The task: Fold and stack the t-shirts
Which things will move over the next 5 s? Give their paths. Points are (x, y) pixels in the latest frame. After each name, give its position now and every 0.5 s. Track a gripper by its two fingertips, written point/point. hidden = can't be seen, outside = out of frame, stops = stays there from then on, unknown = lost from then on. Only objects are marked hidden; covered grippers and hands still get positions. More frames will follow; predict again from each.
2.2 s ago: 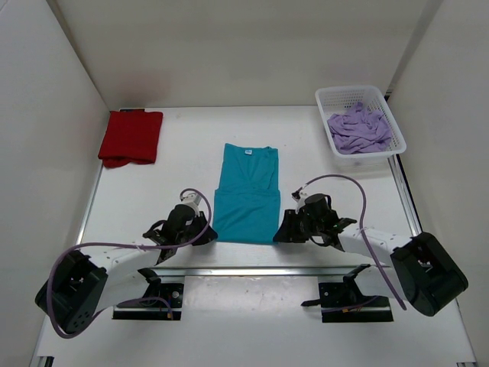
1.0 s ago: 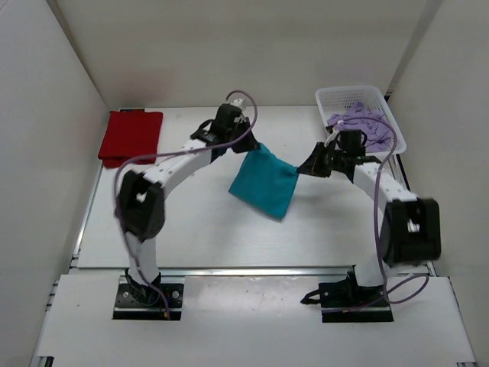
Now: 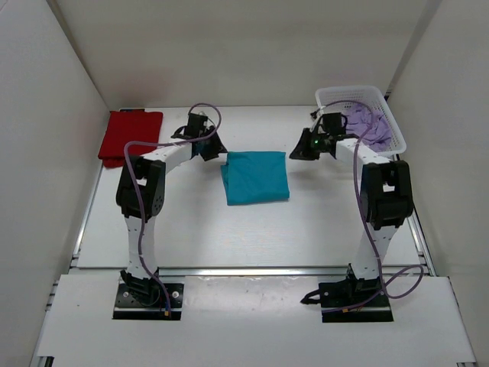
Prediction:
teal t-shirt: (257, 177) (257, 177) (255, 180) (255, 179) (268, 175) (196, 122) (129, 132) stops
robot's left gripper: (219, 155)/(227, 151) (237, 192)/(242, 189) (223, 192)/(234, 187) (216, 188)/(232, 181) (239, 176)/(239, 176) (209, 118)/(209, 118) (128, 161)/(135, 143) (218, 170)/(234, 164) (239, 183)/(251, 176) (235, 181)/(245, 175) (216, 182)/(226, 182)
robot's right gripper: (289, 156)/(291, 157) (275, 190)/(277, 190) (271, 171)/(273, 172) (264, 161)/(265, 161) (270, 142)/(280, 143) (281, 197)/(291, 200) (275, 212)/(286, 214) (264, 204)/(282, 208) (249, 194)/(269, 199) (245, 189)/(266, 194) (277, 164)/(304, 164)

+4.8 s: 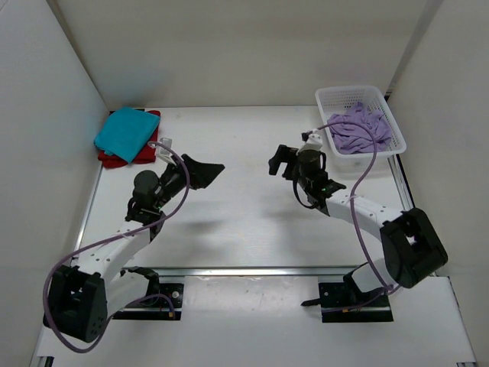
robot's left gripper: (213, 165)/(224, 166) (218, 185)/(227, 187) (214, 182)/(222, 181) (214, 180)/(217, 180) (216, 187)/(234, 188) (218, 188)/(233, 188) stops
robot's right gripper: (268, 161)/(293, 164) (283, 167)/(309, 164) (282, 172)/(309, 167) (280, 157)/(282, 157) (341, 114)/(349, 117) (341, 121)/(351, 124) (345, 121)/(346, 121) (342, 122)/(350, 124) (341, 121)/(349, 123) (340, 126)/(349, 129) (344, 118)/(346, 118)

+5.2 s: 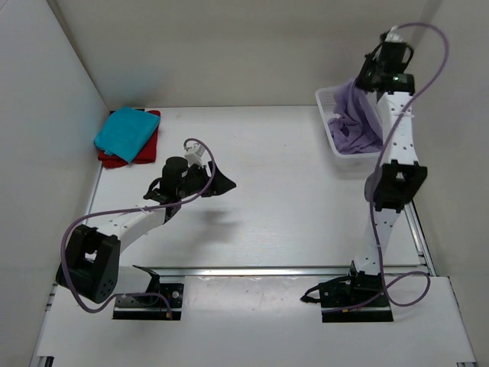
purple t-shirt: (358, 122) (278, 97) (252, 220) (270, 184) (272, 180) (273, 179) (272, 179) (272, 179) (271, 181) (271, 182) (259, 183)
robot's left gripper: (223, 185)/(234, 184) (195, 169)/(206, 166) (193, 198)/(205, 193) (193, 217)/(209, 214) (211, 206)/(222, 203) (217, 206)/(228, 203) (225, 205)/(227, 204) (217, 169)/(217, 169) (199, 189)/(214, 185) (210, 209)/(220, 207) (215, 168)/(215, 168)
robot's right gripper: (354, 82)/(356, 82) (324, 27)/(327, 26) (291, 169)/(292, 169) (302, 95)/(306, 96) (269, 196)/(277, 194) (265, 230)/(275, 225) (270, 225)/(271, 224) (298, 187)/(300, 187) (320, 192)/(322, 192) (304, 200)/(306, 200) (301, 202)/(303, 202)

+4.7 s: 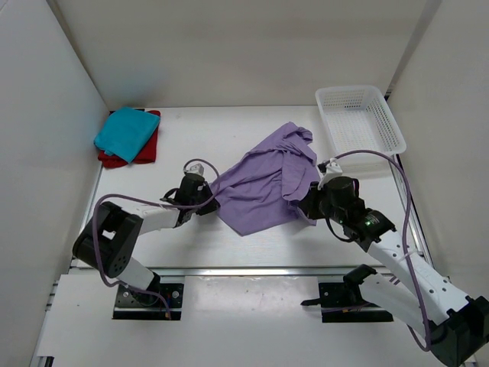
purple t-shirt: (270, 182) (250, 184) (233, 187) (232, 188) (231, 187) (231, 187) (231, 187) (233, 187) (248, 183) (250, 175) (246, 146)
robot's left gripper: (218, 204)/(219, 204) (203, 156)/(203, 156) (188, 137)/(188, 137) (191, 151)/(203, 147) (170, 197)/(177, 192) (167, 198)/(172, 193) (172, 192)/(172, 192) (174, 178)/(174, 178) (158, 127)/(158, 127) (144, 109)/(144, 109) (166, 89)/(166, 89)
robot's right gripper: (299, 203)/(301, 203) (300, 199)/(302, 199) (307, 159)/(308, 160) (299, 180)/(301, 181) (292, 204)/(293, 203) (291, 206)/(292, 206) (291, 206)/(292, 206) (294, 203)/(296, 203) (328, 135)/(330, 134) (334, 83)/(337, 83) (309, 73)/(311, 73)

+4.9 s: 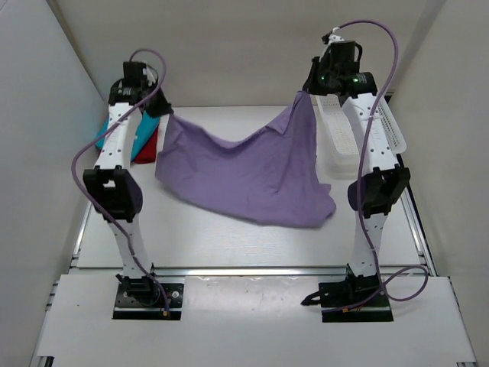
purple t-shirt: (249, 168) (243, 77) (240, 139) (238, 180) (238, 180) (239, 169) (239, 168) (239, 168) (239, 168) (238, 170) (235, 173)
robot's left gripper: (171, 110)/(171, 110) (116, 51)/(116, 51) (148, 164)/(148, 164) (163, 209)/(163, 209) (155, 200)/(155, 200) (150, 185)/(150, 185) (142, 195)/(151, 184) (154, 219)/(162, 209) (155, 204)/(155, 203) (152, 214)/(152, 214) (146, 224)/(160, 211)
robot's right gripper: (304, 86)/(306, 87) (366, 13)/(368, 13) (328, 181)/(330, 181) (316, 232)/(318, 232) (316, 205)/(318, 206) (313, 161)/(315, 162) (308, 161)/(317, 164) (323, 211)/(333, 219) (324, 209)/(326, 210) (336, 210)/(338, 211) (318, 211)/(328, 217)

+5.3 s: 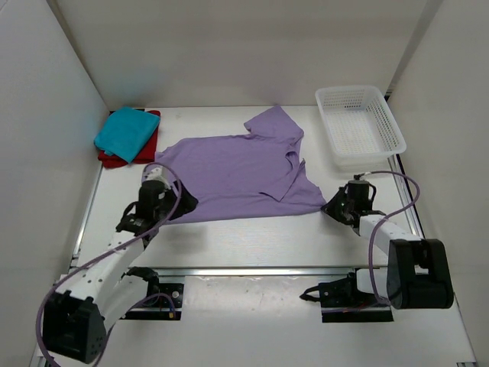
purple t-shirt: (235, 174) (244, 174) (244, 174) (244, 174) (244, 174) (244, 174) (244, 174) (244, 175) (240, 185) (243, 199) (244, 200)
robot's left gripper: (179, 206)/(195, 200) (208, 211)/(224, 207) (222, 204)/(237, 201) (219, 216)/(235, 214) (218, 215)/(233, 212) (218, 215)/(233, 212) (217, 215)/(232, 212) (229, 201)/(244, 199) (227, 232)/(237, 231) (207, 203)/(221, 199) (185, 188)/(194, 181)
robot's right gripper: (323, 207)/(325, 209) (331, 215)/(345, 227) (300, 178)/(307, 180) (297, 191)/(303, 193) (294, 192)/(299, 194) (292, 191)/(293, 191) (277, 166)/(280, 167) (280, 192)/(281, 192) (288, 220)/(289, 220) (293, 208)/(294, 208) (308, 220)/(309, 221)

